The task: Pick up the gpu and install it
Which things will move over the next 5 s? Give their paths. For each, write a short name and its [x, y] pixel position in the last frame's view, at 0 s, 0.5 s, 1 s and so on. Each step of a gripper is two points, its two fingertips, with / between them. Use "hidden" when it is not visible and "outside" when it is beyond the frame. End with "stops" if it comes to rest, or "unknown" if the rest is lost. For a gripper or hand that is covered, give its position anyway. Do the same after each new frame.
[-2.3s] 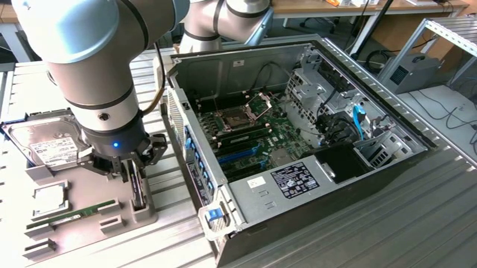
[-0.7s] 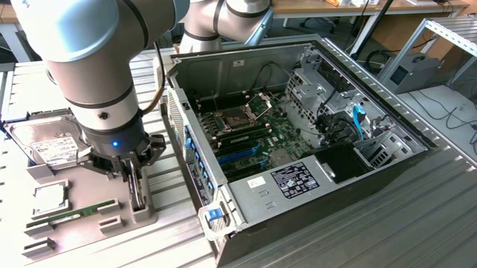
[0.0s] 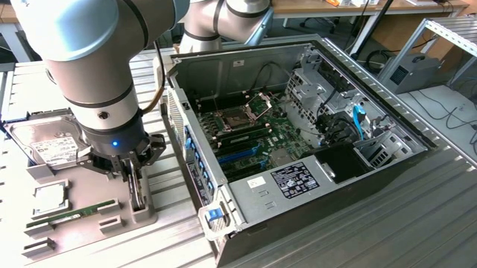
graphics card: [133, 179] [134, 179] [134, 179] [134, 179] [134, 179] [134, 178] [133, 176] [132, 174] [131, 172] [130, 169] [129, 166]
gripper: [141, 174]/[131, 176] [140, 174]/[131, 176] [140, 174]/[131, 176] [140, 174]/[131, 176] [140, 173]/[130, 176] [140, 172]/[130, 174] [139, 170]/[129, 172] [139, 168]/[128, 170] [138, 165]/[127, 168] [137, 162]/[126, 164] [136, 158]/[125, 161]

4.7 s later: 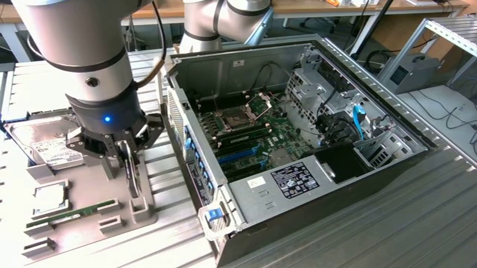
graphics card: [130, 167] [129, 165] [128, 161] [126, 157] [125, 153] [123, 146] [121, 138] [119, 131] [116, 123] [114, 117] [113, 111]
gripper: [136, 160]/[126, 163] [135, 157]/[125, 160] [134, 153]/[123, 155] [133, 148]/[122, 151] [132, 144]/[120, 147] [130, 138]/[118, 141] [129, 131]/[116, 134] [127, 124]/[114, 126] [125, 115]/[111, 118] [123, 108]/[109, 110] [121, 101]/[107, 104]

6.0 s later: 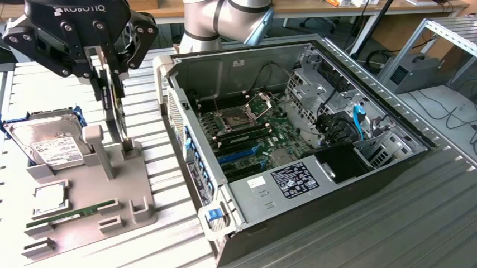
graphics card: [110, 100] [124, 97] [139, 95] [155, 93] [174, 90] [193, 87] [207, 84] [218, 81] [228, 79] [237, 77] [246, 75]
gripper: [119, 93]/[104, 95] [122, 92]/[107, 95] [142, 89]/[128, 91] [161, 86]/[148, 88] [178, 83]/[165, 85] [195, 80]/[183, 82] [212, 77]/[200, 79] [225, 75]/[214, 77] [236, 73]/[225, 75] [245, 72]/[235, 73] [255, 70]/[245, 72]

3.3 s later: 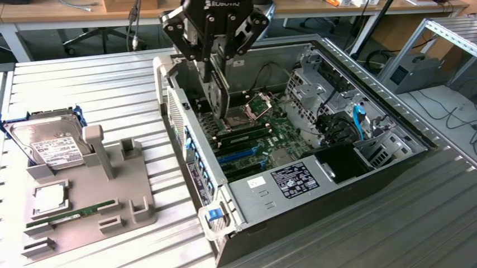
graphics card: [215, 82] [224, 80] [233, 78] [243, 76] [252, 74] [261, 72] [269, 70] [282, 67] [292, 65] [300, 63] [308, 61]
gripper: [220, 76]/[208, 78] [232, 74]/[221, 76] [242, 72]/[231, 74] [251, 71]/[241, 72] [259, 69]/[250, 71] [266, 68]/[256, 70] [275, 67]/[266, 68] [287, 64]/[278, 66] [300, 62]/[291, 63] [308, 61]/[299, 62] [317, 59]/[309, 60]

